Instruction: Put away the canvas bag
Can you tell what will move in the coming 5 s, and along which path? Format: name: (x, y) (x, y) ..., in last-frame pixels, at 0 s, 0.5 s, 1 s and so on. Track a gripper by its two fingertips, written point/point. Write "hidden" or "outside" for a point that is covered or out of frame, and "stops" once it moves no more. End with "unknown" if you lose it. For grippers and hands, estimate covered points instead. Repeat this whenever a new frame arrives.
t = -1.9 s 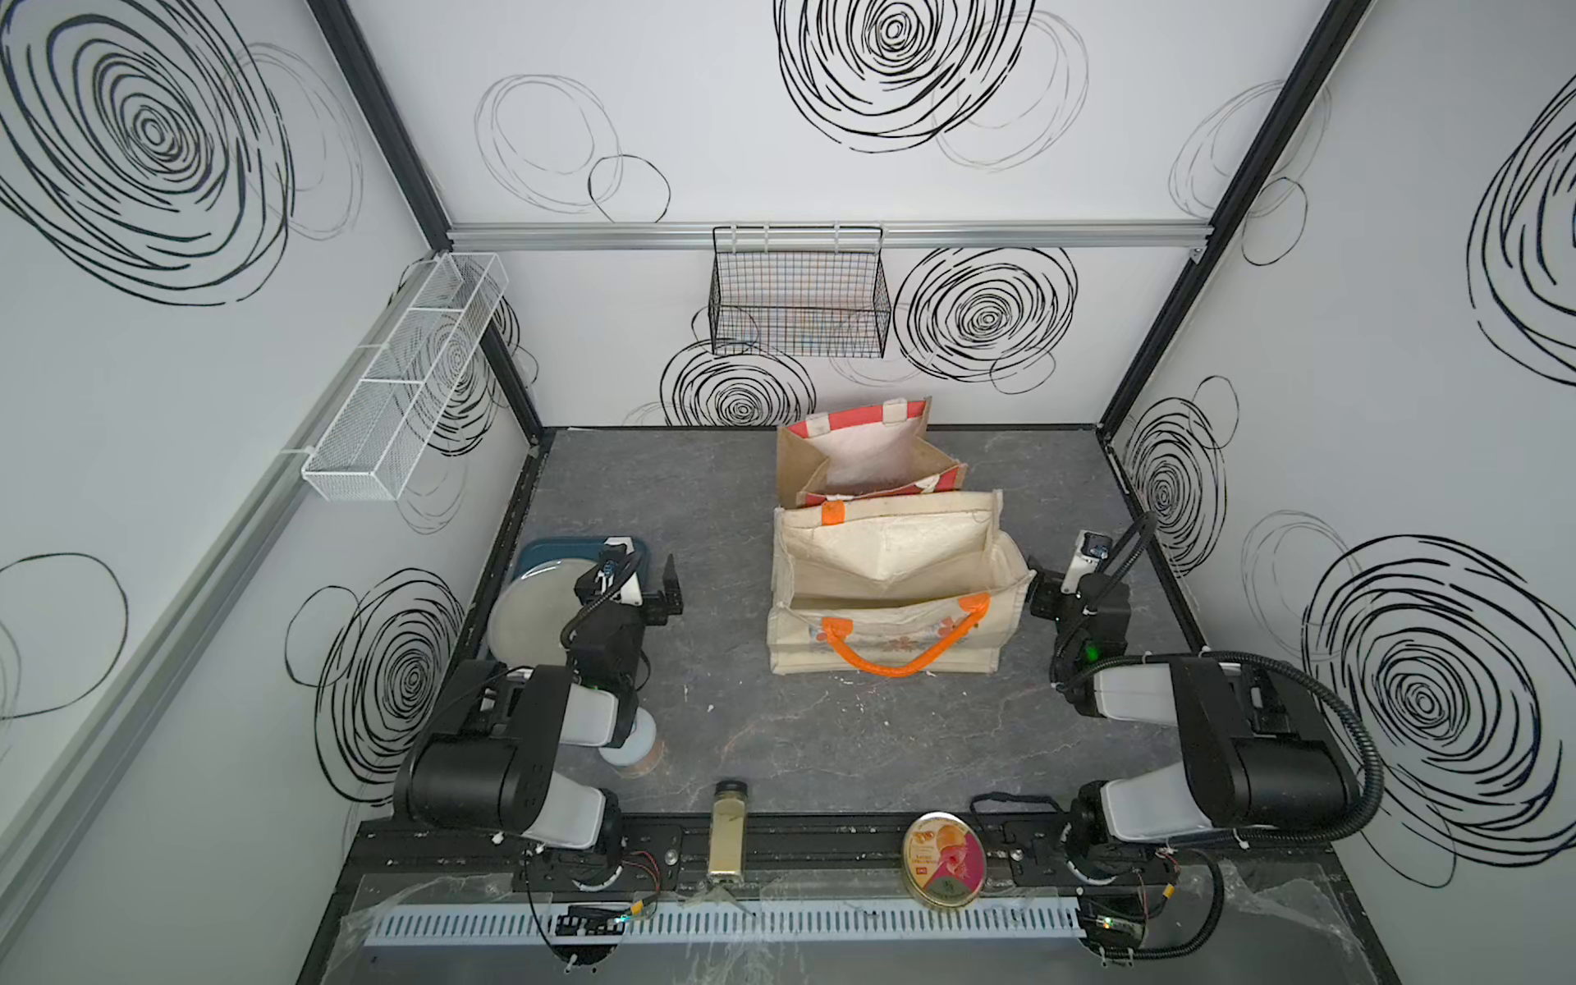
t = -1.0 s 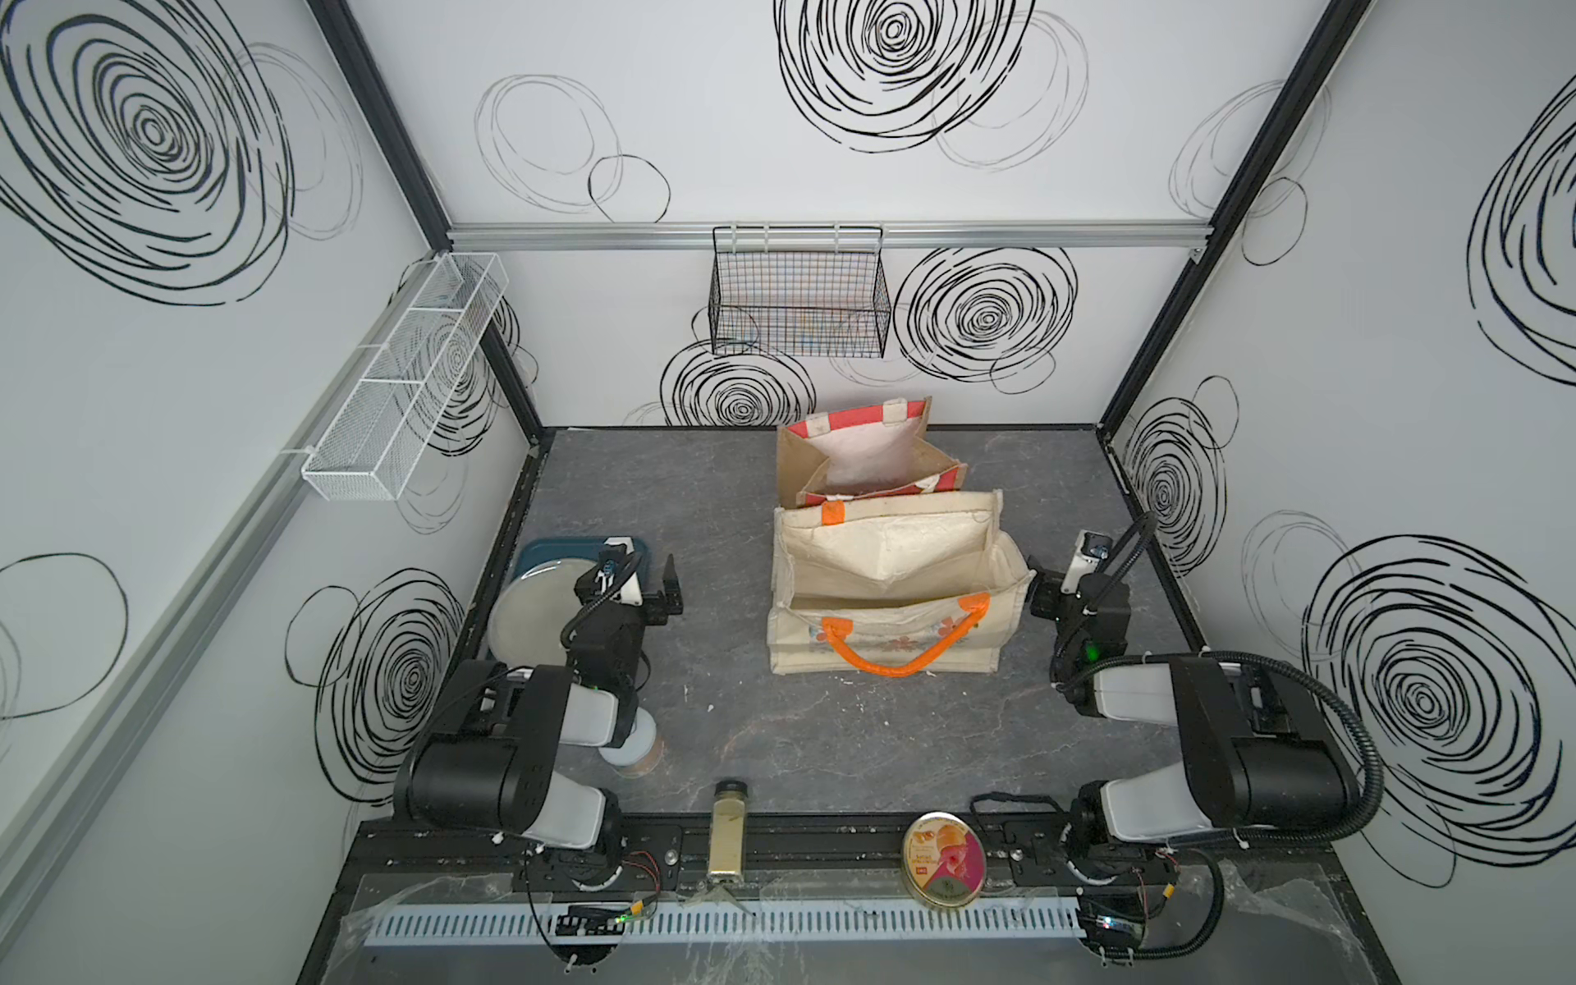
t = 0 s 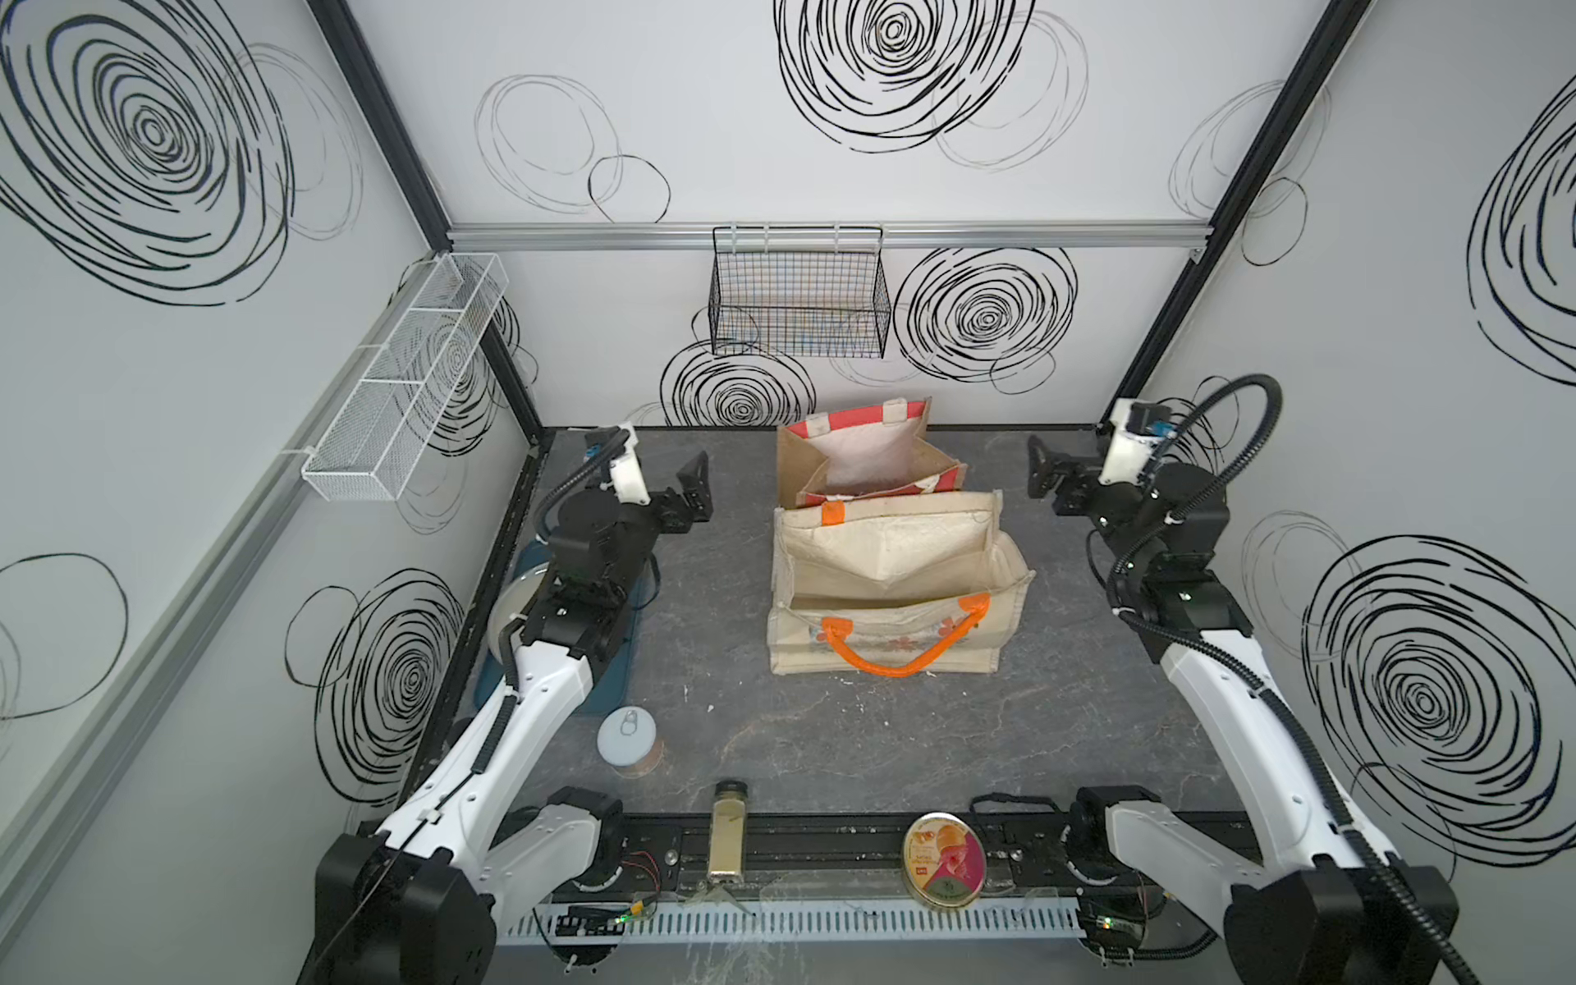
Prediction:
robot's left gripper: (641, 459)/(704, 455) (723, 504)/(780, 519) (721, 529)/(773, 539) (723, 547)/(773, 560) (756, 583)/(802, 623) (773, 607)/(814, 664) (797, 606)/(820, 645) (805, 612)/(808, 616) (804, 611)/(809, 620) (760, 542)/(790, 576) (770, 523)/(801, 563)
robot's right gripper: (1032, 438)/(1097, 441) (806, 550)/(851, 498) (779, 628)/(805, 579) (807, 623)/(808, 620) (805, 623)/(812, 610) (817, 644)/(842, 598) (846, 663)/(874, 617) (835, 643)/(861, 597) (813, 608)/(830, 573) (814, 600)/(818, 589) (811, 604)/(816, 592)

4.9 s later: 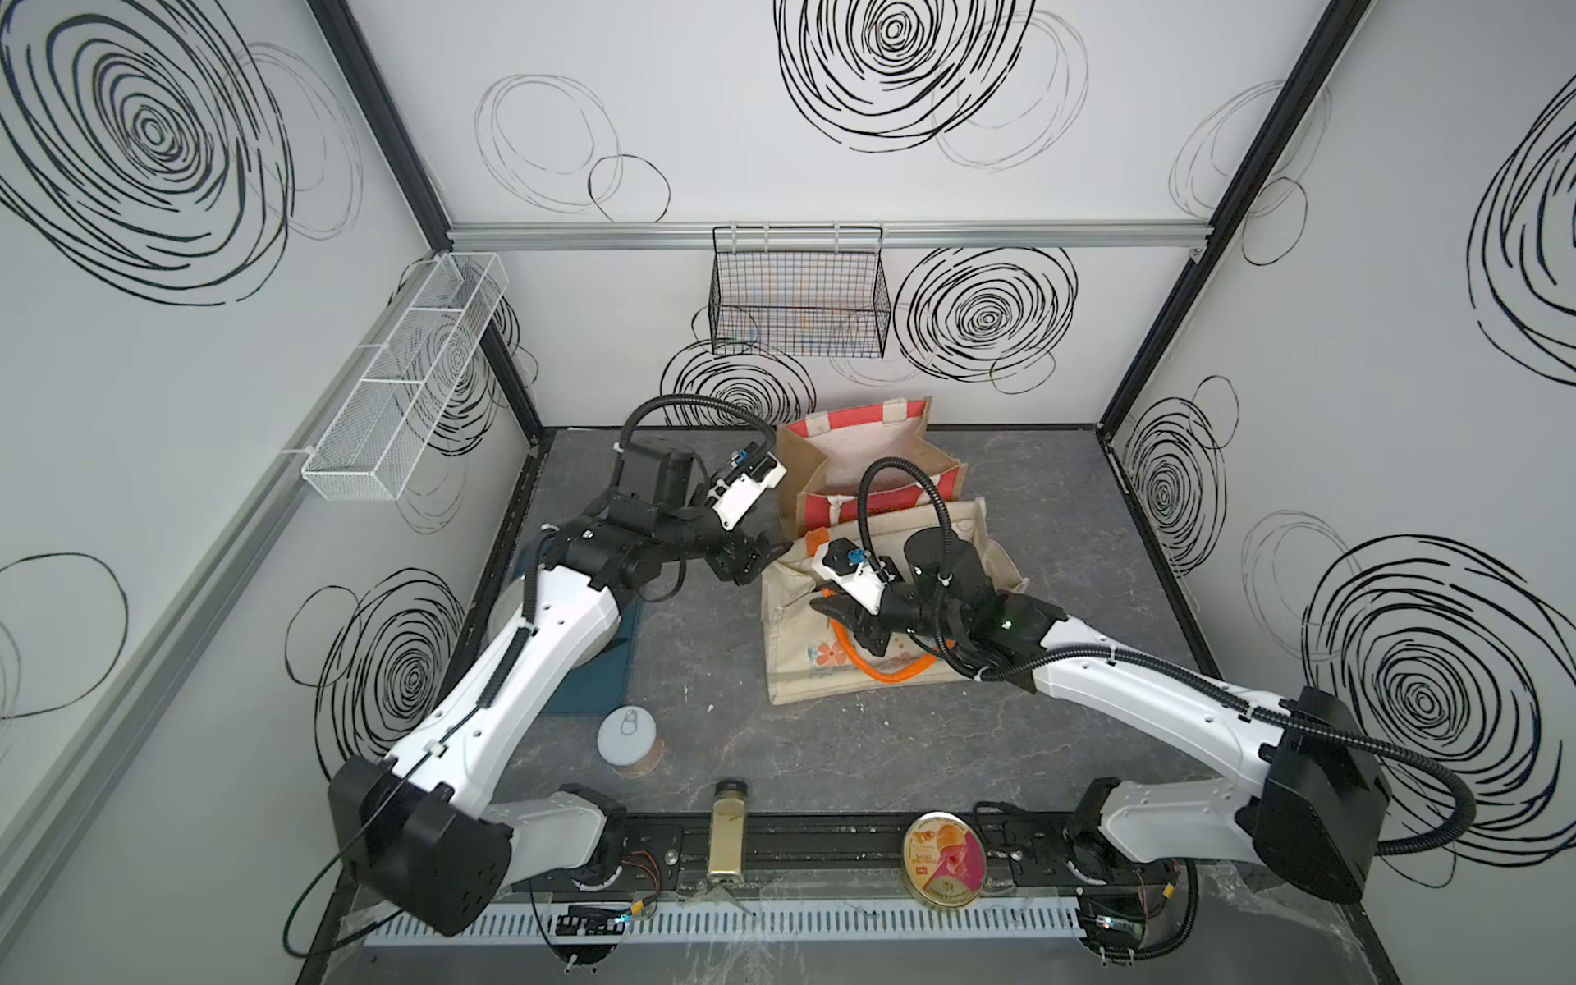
cream canvas bag with orange handles: (884, 601) (884, 601) (883, 601) (882, 603) (865, 603) (880, 626) (882, 630) (879, 635) (870, 631) (862, 629) (854, 628)
robot's left gripper: (760, 508)/(791, 546) (796, 552)/(819, 594) (790, 571)/(806, 595) (796, 585)/(805, 599) (791, 576)/(794, 582) (794, 594)/(795, 601) (795, 599)/(797, 606) (790, 600)/(792, 606) (785, 597)/(787, 603) (780, 591)/(782, 597) (766, 562)/(788, 609)
robot's right gripper: (812, 604)/(817, 592) (807, 601)/(813, 590) (806, 596)/(813, 582) (819, 595)/(837, 562) (827, 540)/(846, 495) (816, 590)/(824, 540) (820, 597)/(829, 546) (833, 589)/(840, 562) (836, 588)/(843, 566) (865, 581)/(876, 557) (862, 594)/(864, 591)

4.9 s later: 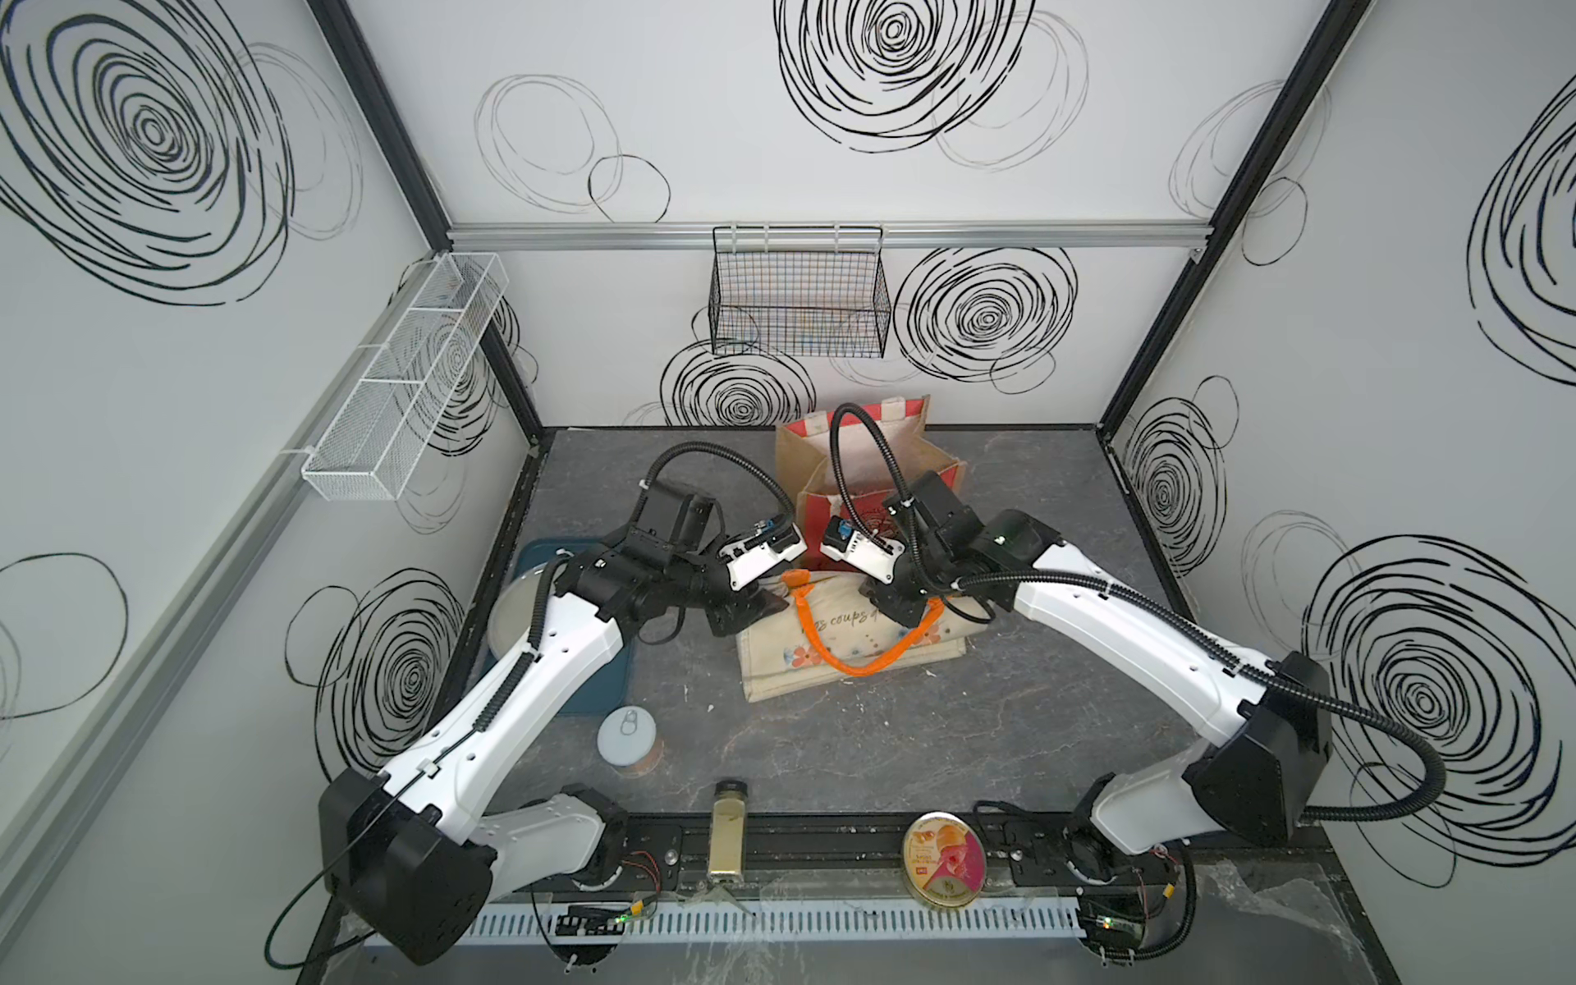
cream canvas bag with orange handles: (855, 628) (853, 626) (853, 625) (855, 625) (855, 625) (839, 625) (808, 626) (802, 626) stops
robot's left gripper: (773, 574)/(786, 606) (821, 514)/(848, 587) (837, 512)/(861, 582) (879, 524)/(894, 594) (890, 553)/(898, 614) (885, 580)/(886, 582) (848, 588)/(849, 596) (856, 587)/(857, 592) (856, 593)/(857, 597) stops
robot's right gripper: (864, 591)/(866, 588) (852, 589)/(863, 573) (871, 553)/(904, 521) (927, 552)/(971, 527) (956, 565)/(1002, 553) (941, 597)/(974, 576) (902, 609)/(916, 590) (893, 600)/(897, 594) (898, 603)/(931, 556) (889, 609)/(914, 549) (875, 610)/(887, 561)

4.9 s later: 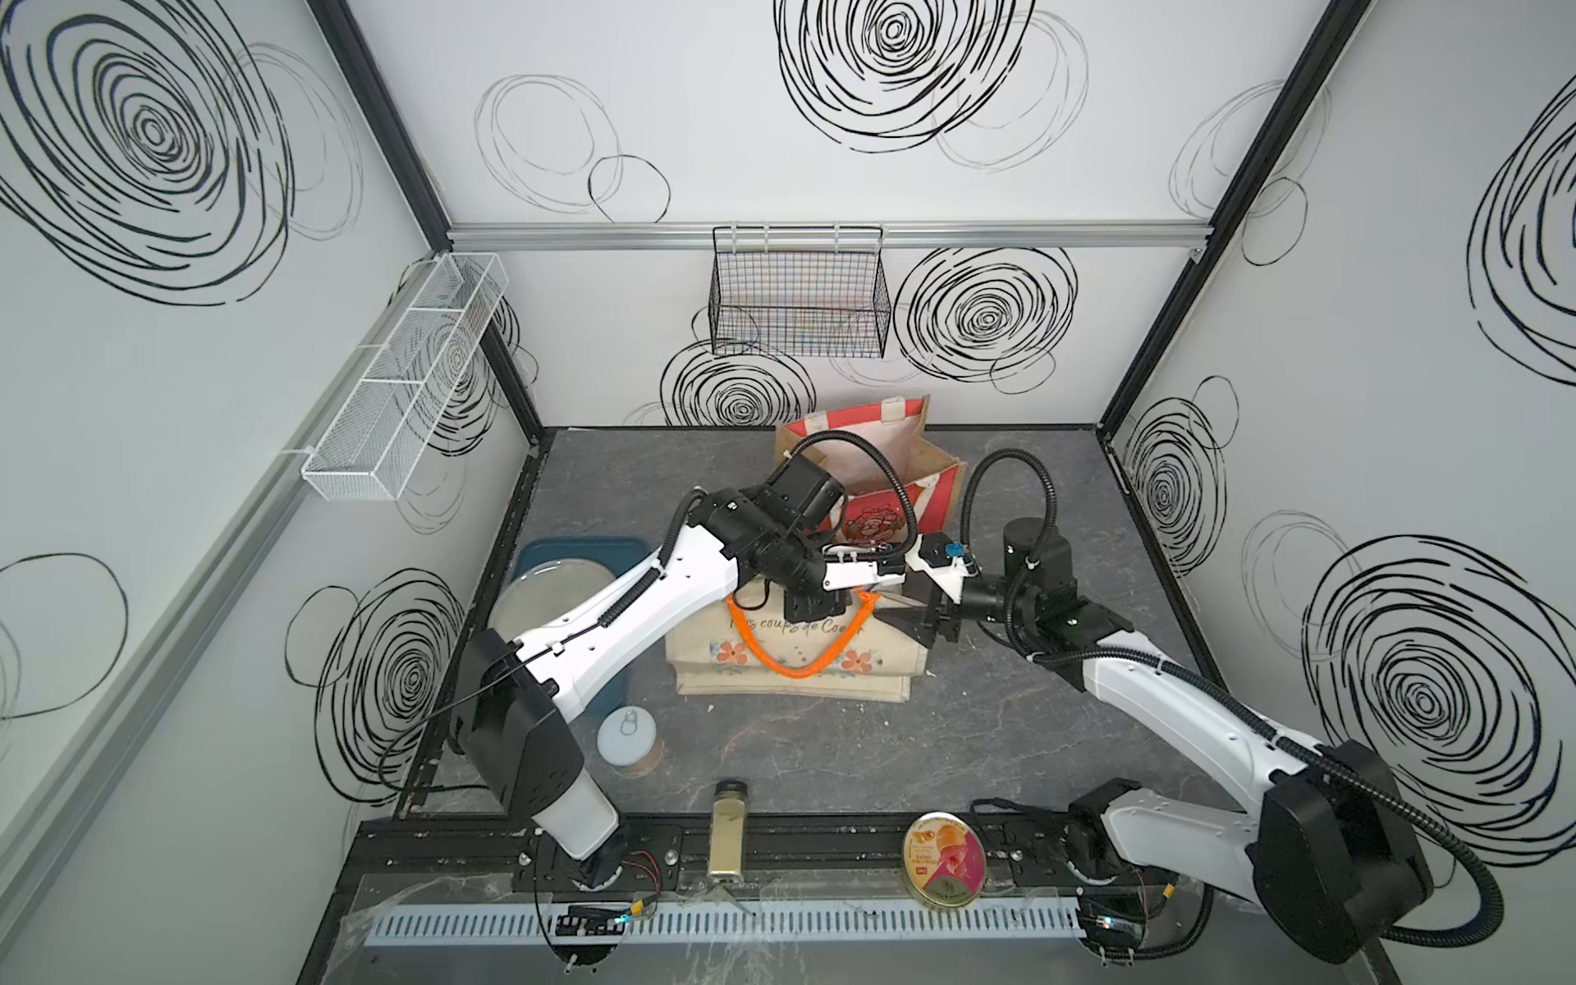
robot's left gripper: (849, 599)/(849, 603) (846, 596)/(846, 599) (830, 527)/(847, 587) (878, 544)/(887, 612) (874, 555)/(883, 609) (880, 597)/(882, 607) (869, 584)/(872, 598) (871, 573)/(875, 592) (864, 568)/(866, 575) (854, 568)/(856, 575) (849, 563)/(851, 570)
robot's right gripper: (873, 614)/(886, 560) (888, 605)/(891, 594) (887, 600)/(889, 595) (888, 601)/(889, 597) (900, 599)/(902, 595) (889, 611)/(901, 582) (881, 610)/(895, 581) stops

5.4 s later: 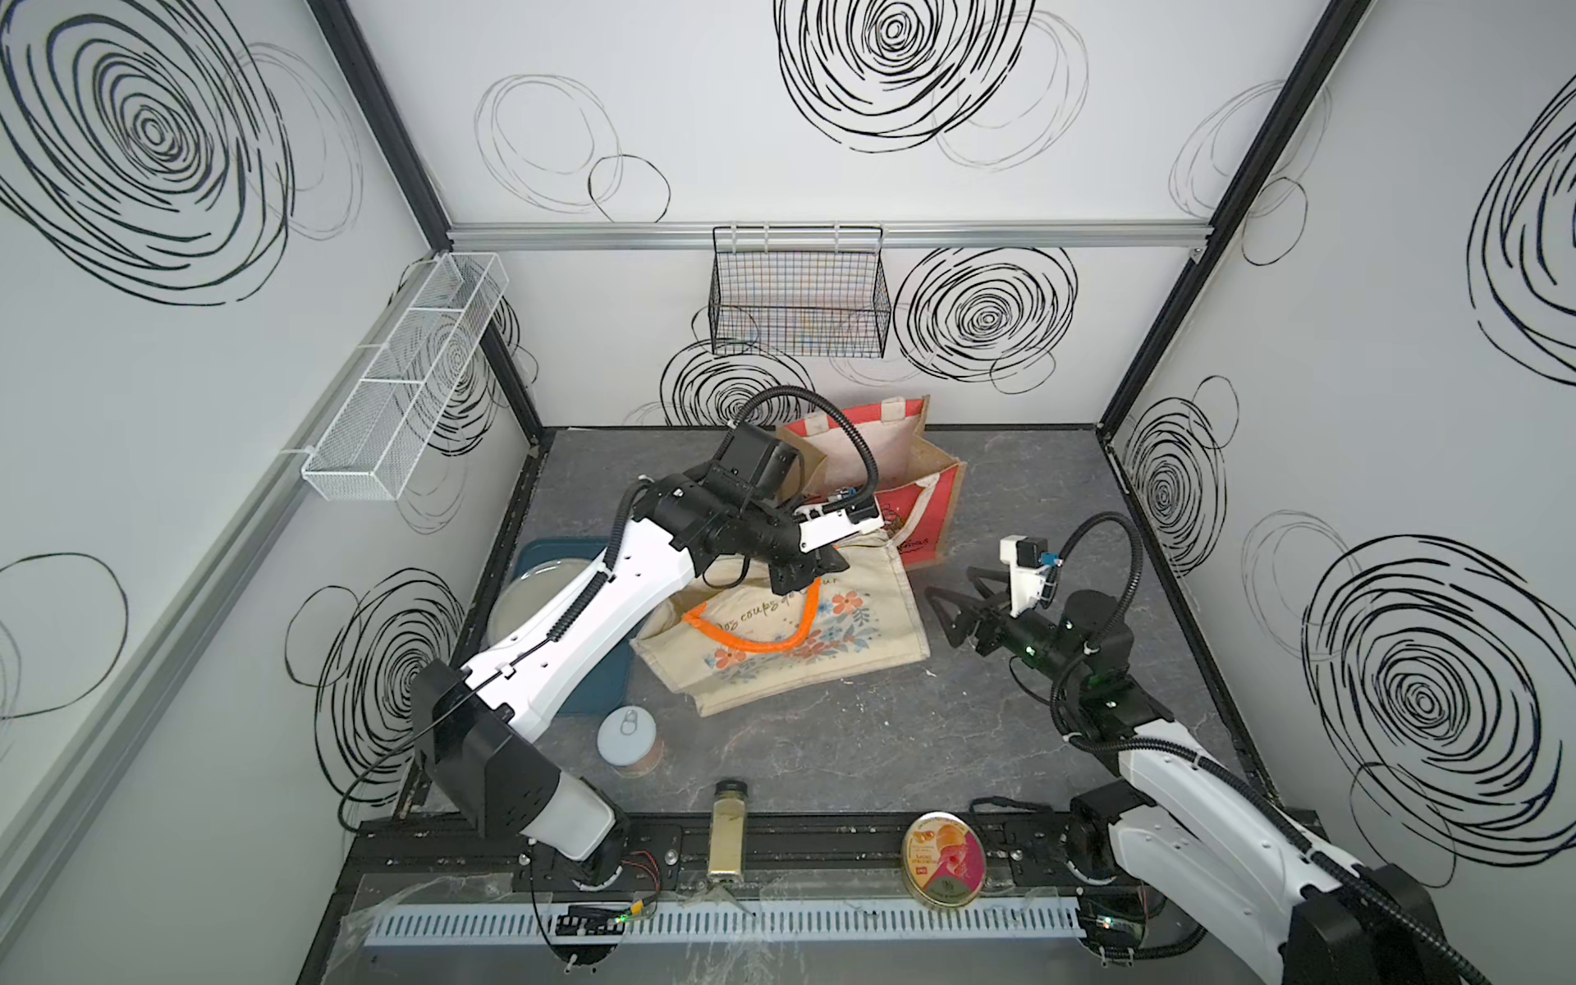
robot's right gripper: (925, 592)/(964, 574) (900, 669)/(927, 651) (851, 647)/(868, 627) (867, 652)/(869, 649) (903, 635)/(926, 608) (908, 617)/(931, 578) (876, 600)/(894, 571) (860, 615)/(878, 586) (862, 630)/(877, 609) (871, 637)/(876, 631) (857, 664)/(860, 661)

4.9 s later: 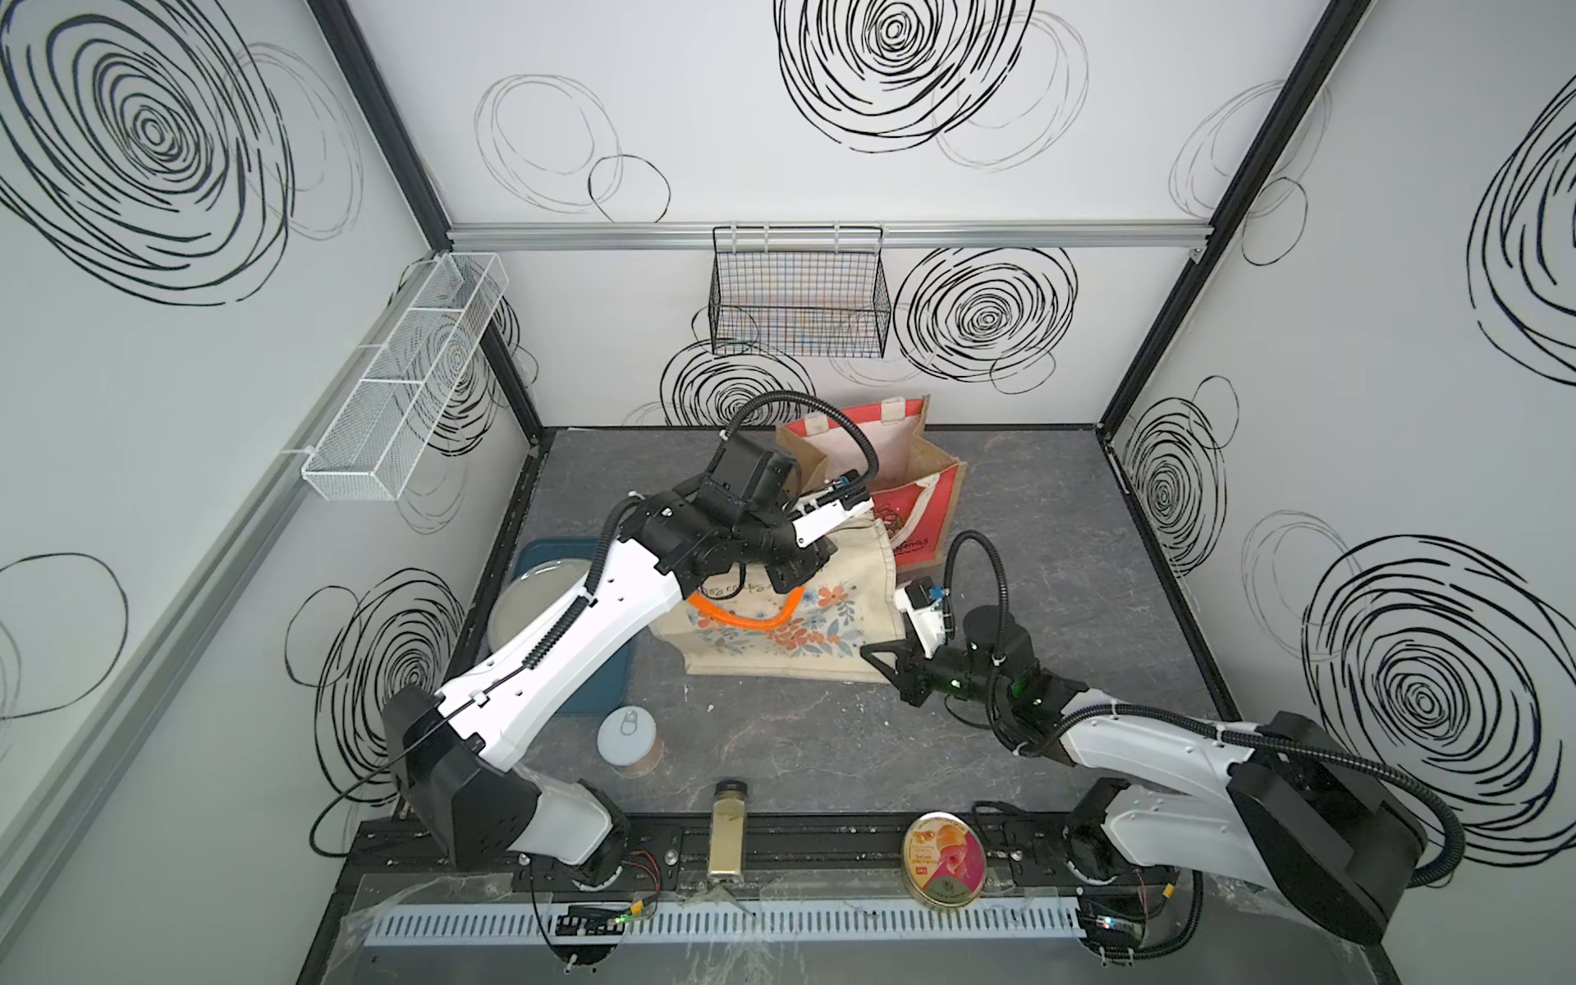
cream canvas bag with orange handles: (776, 598) (792, 626) (802, 630) (807, 631) (818, 628) (826, 627) (834, 628) (828, 663) (833, 672) (835, 686) (830, 674)
robot's left gripper: (831, 543)/(835, 550) (848, 553)/(854, 562) (859, 560)/(865, 568) (775, 467)/(842, 490) (637, 555)/(698, 545) (702, 616)/(753, 618) (743, 595)/(744, 595) (728, 649)/(734, 647) (704, 651)/(729, 640) (715, 652)/(737, 642) (724, 646)/(732, 642)
robot's right gripper: (861, 653)/(863, 651) (866, 690)/(868, 687) (879, 698)/(882, 696) (889, 710)/(892, 710) (899, 707)/(902, 707) (904, 709)/(907, 709) (908, 692)/(910, 692) (905, 740)/(908, 742) (917, 743)/(933, 758) (927, 710)/(965, 731) (914, 663)/(931, 670)

